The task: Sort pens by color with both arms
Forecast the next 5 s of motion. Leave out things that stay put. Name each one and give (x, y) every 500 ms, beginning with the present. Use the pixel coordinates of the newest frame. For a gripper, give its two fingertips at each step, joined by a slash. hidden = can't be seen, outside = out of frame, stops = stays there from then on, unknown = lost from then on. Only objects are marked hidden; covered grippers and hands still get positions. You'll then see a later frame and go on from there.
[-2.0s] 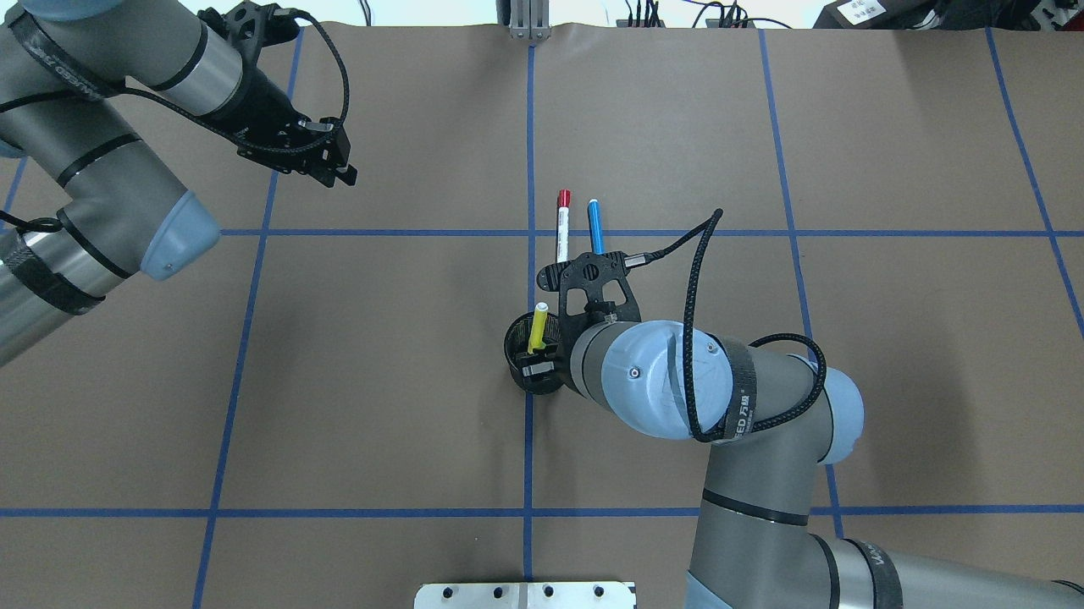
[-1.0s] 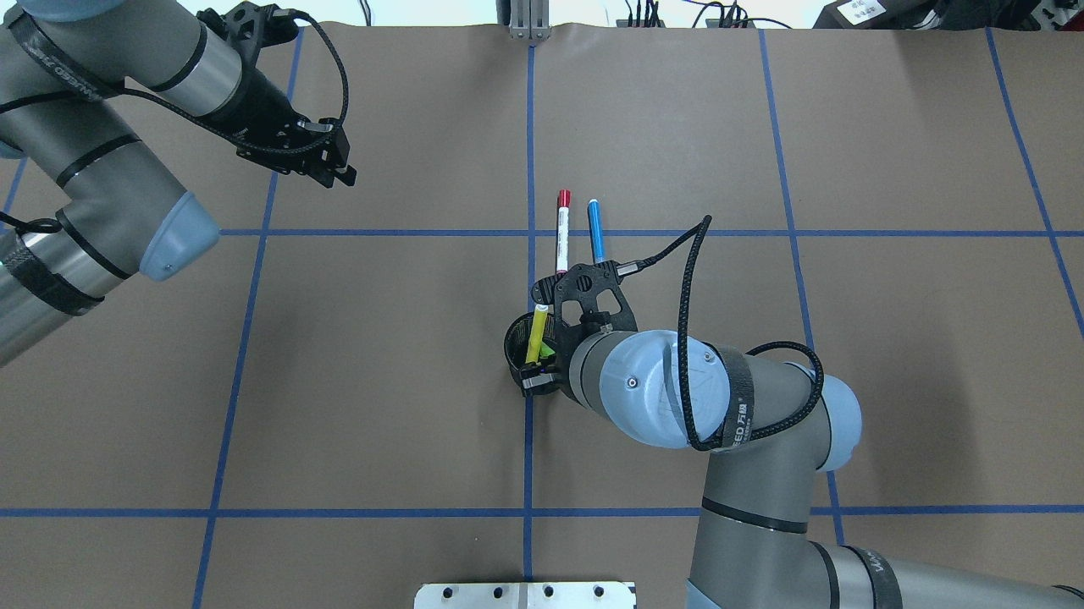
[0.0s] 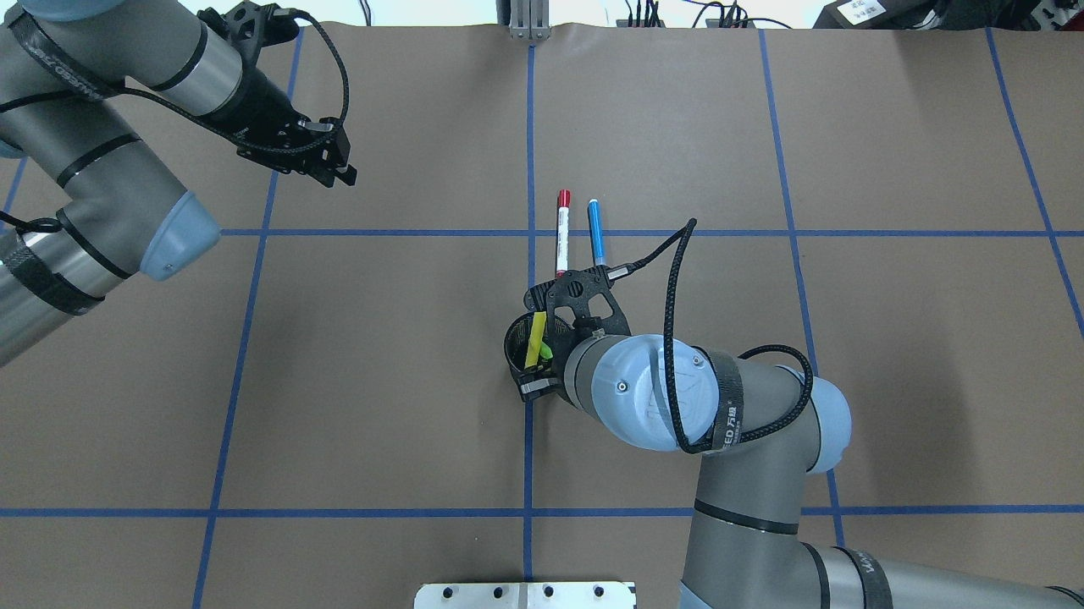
green highlighter pen: (549, 354) (549, 354) (547, 354) (543, 352) (547, 329) (553, 301) (560, 275) (567, 250) hidden hidden hidden
yellow highlighter pen: (535, 338) (535, 338) (532, 338) (523, 340) (525, 329) (529, 318) stops
black mesh pen cup: (539, 352) (539, 352) (539, 352) (537, 353) (535, 342) (534, 332) stops
robot's left gripper: (334, 182)/(354, 180) (334, 182)/(355, 180) (335, 182)/(355, 180) (335, 182)/(355, 180) (336, 184)/(356, 182) (338, 184)/(358, 182) (341, 182)/(362, 181) (345, 182)/(365, 180) (349, 189)/(370, 188) (345, 199)/(365, 198) (344, 200)/(365, 199)
robot's right gripper: (545, 368)/(573, 358) (547, 368)/(567, 360) (549, 367)/(561, 362) (544, 369)/(556, 364) (552, 346)/(564, 342) (566, 308)/(579, 305) (582, 276)/(595, 274) (576, 226)/(589, 225) (537, 173)/(550, 173) (528, 151)/(540, 152) (522, 175)/(534, 176)

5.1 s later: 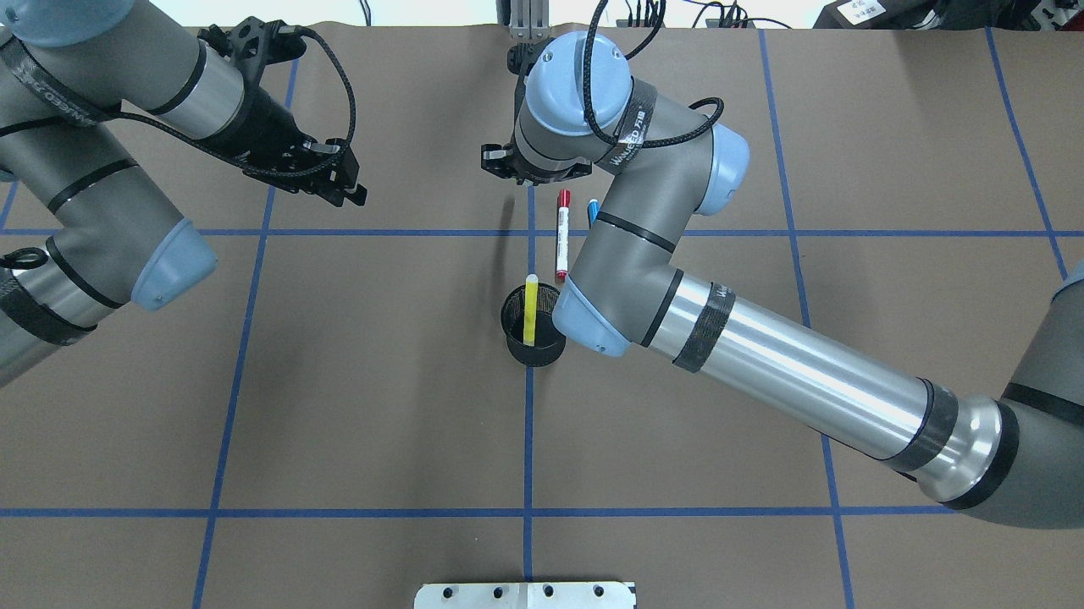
robot's left gripper: (344, 201)/(365, 199) (346, 202)/(367, 201) (384, 227)/(405, 226) (451, 249)/(473, 246) (505, 262)/(529, 257) (516, 258)/(539, 251) (508, 283)/(541, 275) (499, 282)/(540, 274) (510, 277)/(550, 272) stops
robot's right gripper: (521, 179)/(533, 179) (513, 182)/(538, 184) (580, 164)/(630, 170) (671, 145)/(723, 156) (731, 123)/(785, 138) (765, 112)/(821, 129) stops

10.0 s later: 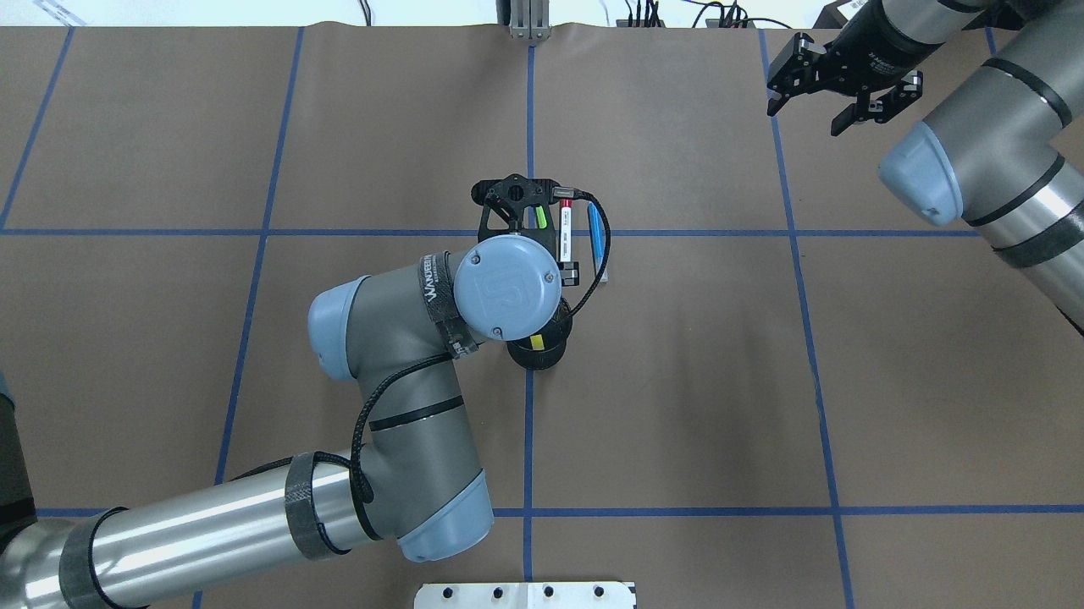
robot's left gripper: (521, 271)/(530, 271) (528, 270)/(535, 270) (521, 270)/(536, 270) (506, 274)/(536, 273) (510, 282)/(539, 281) stops

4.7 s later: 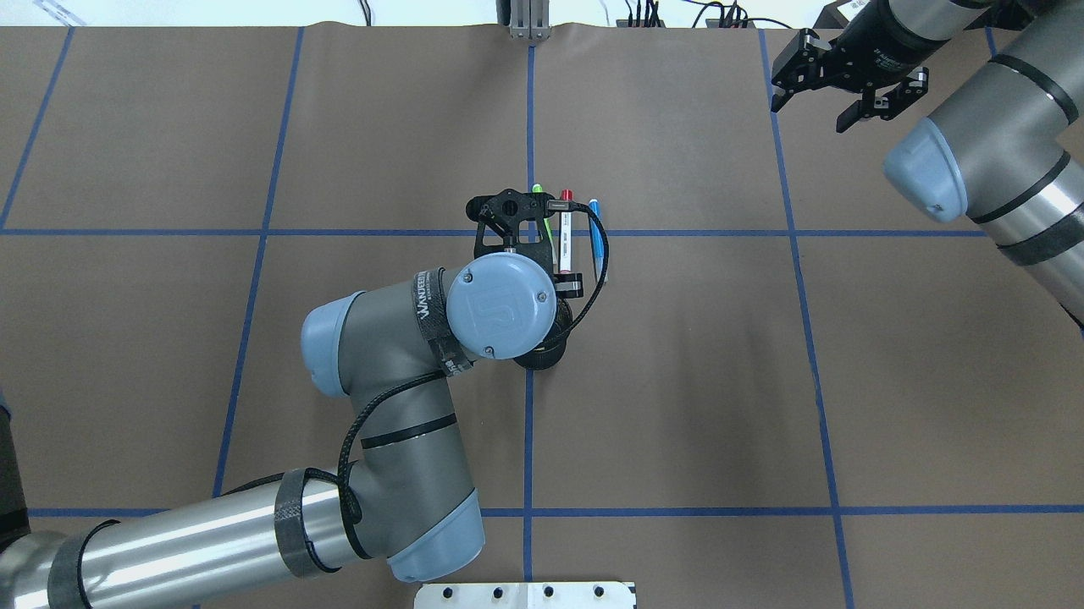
yellow highlighter pen: hidden hidden (537, 316) (538, 318) (525, 301) (504, 207) (495, 166) (491, 166) (491, 183) (494, 199) (500, 206)
robot's left gripper: (515, 285)/(540, 283) (519, 284)/(537, 283) (525, 283)/(538, 282) (530, 274)/(544, 273) (504, 233)/(518, 233) (488, 152)/(503, 150) (477, 118)/(491, 117) (479, 126)/(491, 124) (479, 144)/(491, 143) (484, 160)/(496, 158) (493, 168)/(505, 167)

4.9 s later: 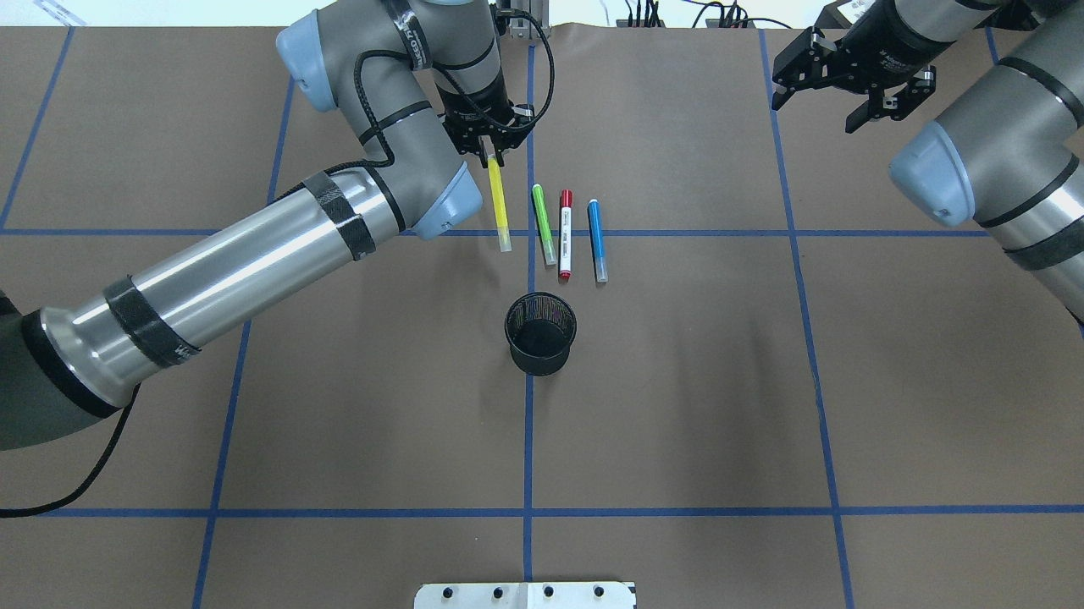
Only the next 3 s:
yellow highlighter pen: (500, 205) (508, 216) (516, 228) stops
robot's left gripper: (492, 167)/(504, 166) (498, 181)/(513, 180) (492, 175)/(518, 172) (391, 88)/(431, 82) (185, 32)/(233, 30) outside outside
robot's right gripper: (783, 110)/(852, 128) (802, 109)/(870, 122) (808, 104)/(876, 116) (873, 76)/(940, 86) (963, 72)/(1023, 72) (1049, 99)/outside outside

